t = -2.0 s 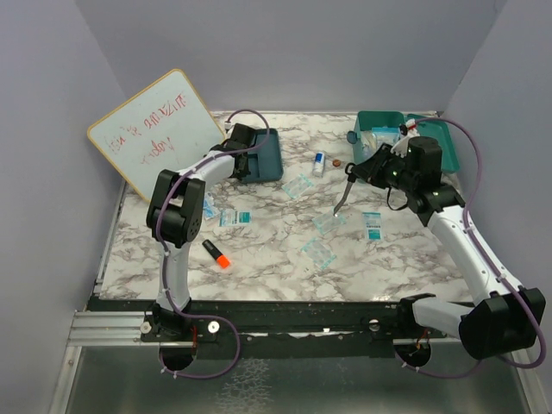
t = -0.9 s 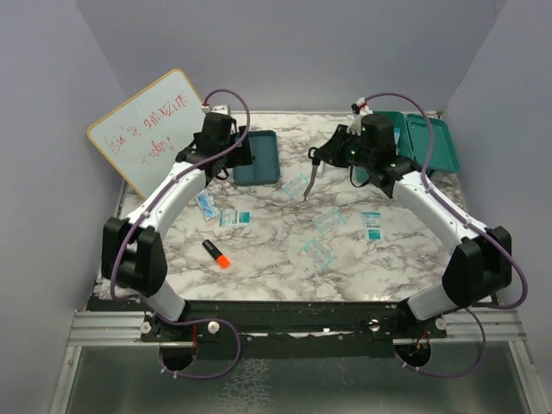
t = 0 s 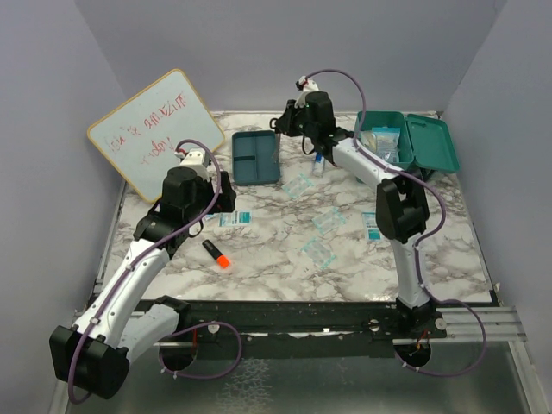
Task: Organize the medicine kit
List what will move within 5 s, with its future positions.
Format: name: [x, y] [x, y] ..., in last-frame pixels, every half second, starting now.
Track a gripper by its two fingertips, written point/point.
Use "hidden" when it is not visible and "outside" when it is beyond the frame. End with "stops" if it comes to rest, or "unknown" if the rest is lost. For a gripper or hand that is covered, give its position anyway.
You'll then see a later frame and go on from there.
black-handled scissors: [276, 138] [264, 145] [267, 152] [266, 158] stops
robot's right gripper: [276, 124]/[278, 123] [265, 130]/[267, 130] [267, 140]/[270, 139] [266, 133]/[275, 132] [300, 145]/[311, 144] [340, 204]/[352, 205] [355, 217]/[366, 219] [359, 219]/[369, 220] [359, 219]/[369, 220] [362, 216]/[365, 216] [362, 215]/[362, 215]

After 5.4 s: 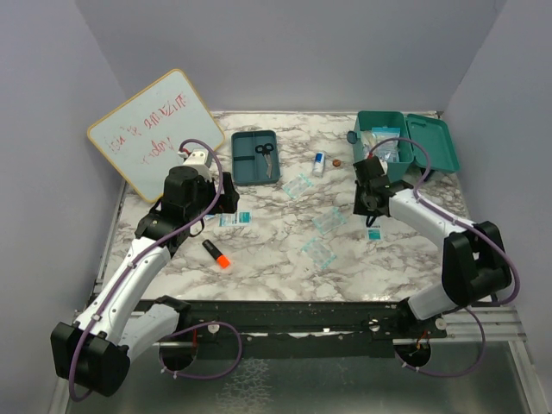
white and teal gauze packet: [373, 226] [373, 226] [373, 227] [373, 227] [373, 228] [372, 228] [371, 227] [370, 227] [354, 223] [327, 216] [300, 209]
robot's left gripper: [208, 194]/[238, 195] [209, 194]/[238, 195] [209, 194]/[238, 195] [209, 194]/[238, 195] [208, 194]/[238, 195] [208, 194]/[238, 195] [208, 194]/[238, 195] [208, 194]/[238, 195] [210, 194]/[240, 194] [236, 190]/[259, 189] [262, 186]/[274, 184]
robot's right gripper: [359, 210]/[366, 211] [363, 214]/[373, 216] [363, 215]/[365, 215] [363, 216]/[366, 216] [362, 220]/[386, 225] [359, 223]/[385, 229] [363, 224]/[381, 227] [365, 224]/[378, 227] [363, 219]/[375, 222] [334, 211]/[344, 213] [297, 208]/[307, 209]

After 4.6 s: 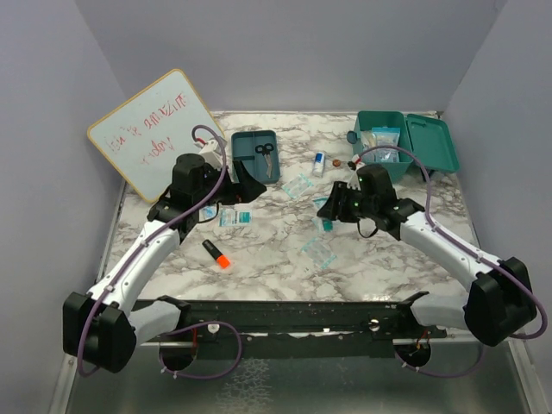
white and teal gauze packet: [323, 215] [299, 209] [292, 213] [290, 213] [280, 197] [252, 177] [249, 165] [252, 156] [263, 159] [279, 168] [307, 164]
robot's left gripper: [246, 188]/[266, 187] [268, 188]/[279, 186] [278, 193]/[285, 192] [285, 194]/[285, 194] [280, 179]/[280, 179] [247, 155]/[247, 155] [247, 151]/[247, 151] [248, 135]/[248, 135] [260, 140]/[260, 140] [280, 153]/[280, 153] [279, 155]/[280, 155]
robot's right gripper: [319, 213]/[329, 214] [292, 208]/[302, 209] [287, 211]/[296, 212] [284, 211]/[294, 212] [285, 202]/[307, 204] [297, 202]/[321, 203] [302, 198]/[328, 199] [288, 178]/[311, 175] [303, 154]/[315, 152] [289, 158]/[296, 151] [292, 162]/[292, 162]

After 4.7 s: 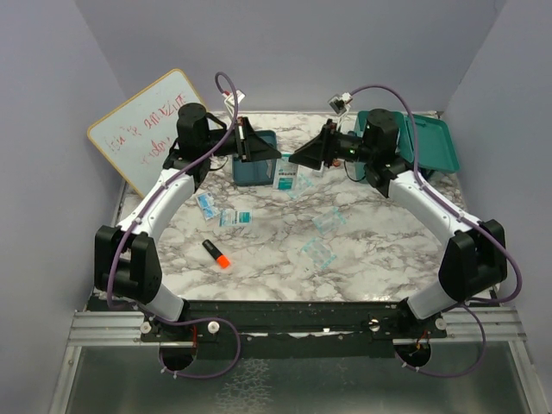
white and teal gauze packet: [285, 172] [321, 159] [357, 146] [379, 142] [381, 146] [380, 144] [379, 142] [380, 143] [382, 143] [382, 146] [382, 149]
robot's left gripper: [280, 153]/[280, 153] [273, 158]/[281, 155] [237, 172]/[261, 171] [210, 193]/[238, 190] [209, 193]/[237, 190] [209, 193]/[237, 190] [206, 193]/[234, 189] [205, 193]/[234, 189] [205, 193]/[234, 189] [209, 197]/[237, 194] [225, 213]/[246, 210]
robot's right gripper: [290, 158]/[294, 154] [295, 160]/[295, 160] [346, 134]/[346, 134] [386, 127]/[386, 127] [385, 130]/[386, 130] [383, 131]/[390, 132] [392, 129]/[396, 130] [382, 139]/[383, 140] [383, 148]/[384, 148] [386, 134]/[391, 136] [368, 146]/[379, 149]

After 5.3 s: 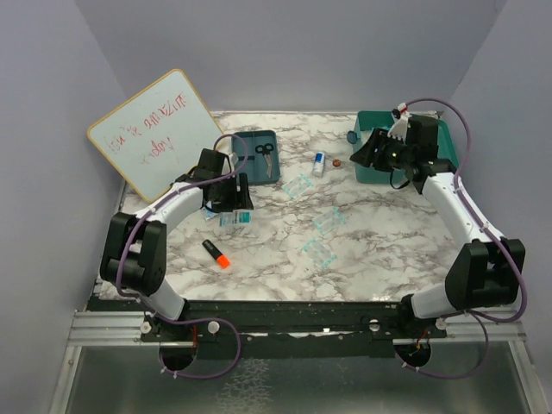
white and teal gauze packet: [235, 218] [236, 218] [238, 218] [244, 219] [246, 219] [247, 220] [257, 223] [268, 227] stops
robot's left gripper: [233, 209]/[252, 207] [242, 216]/[261, 213] [254, 219]/[272, 217] [271, 219]/[289, 218] [241, 205]/[261, 205] [243, 213]/[263, 213] [259, 216]/[278, 214] [268, 212]/[285, 211] [256, 216]/[259, 216] [255, 229]/[255, 229] [256, 230]/[256, 230]
robot's right gripper: [353, 157]/[364, 160] [351, 162]/[362, 165] [352, 163]/[363, 166] [352, 164]/[363, 166] [351, 165]/[363, 167] [351, 166]/[362, 169] [351, 168]/[362, 170] [348, 170]/[359, 172] [316, 187]/[326, 188] [283, 214]/[293, 214] [277, 219]/[288, 218]

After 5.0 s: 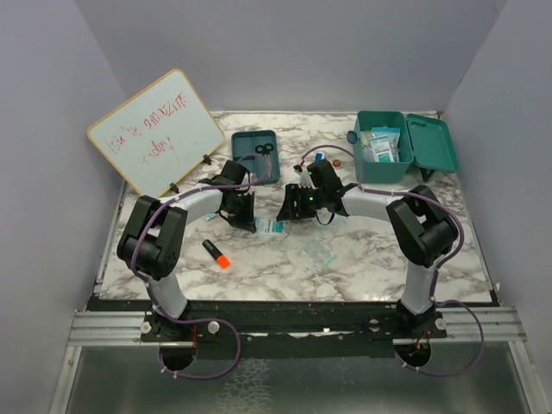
white and teal gauze packet: [269, 227] [270, 226] [270, 228] [270, 229] [271, 229] [271, 230] [270, 230] [270, 231] [285, 200] [300, 169] [373, 128]
robot's left gripper: [256, 230]/[256, 230] [256, 230]/[256, 230] [256, 230]/[256, 230] [256, 230]/[256, 230] [256, 230]/[256, 230] [256, 230]/[256, 230] [256, 230]/[256, 230] [256, 230]/[256, 230] [251, 217]/[265, 216] [244, 184]/[270, 185] [233, 205]/[260, 209]
robot's right gripper: [277, 219]/[288, 218] [273, 217]/[284, 216] [271, 221]/[280, 220] [273, 223]/[282, 223] [278, 222]/[288, 222] [278, 224]/[288, 225] [276, 227]/[284, 229] [279, 229]/[280, 229] [283, 224]/[283, 224] [309, 171]/[309, 171] [378, 132]/[378, 132]

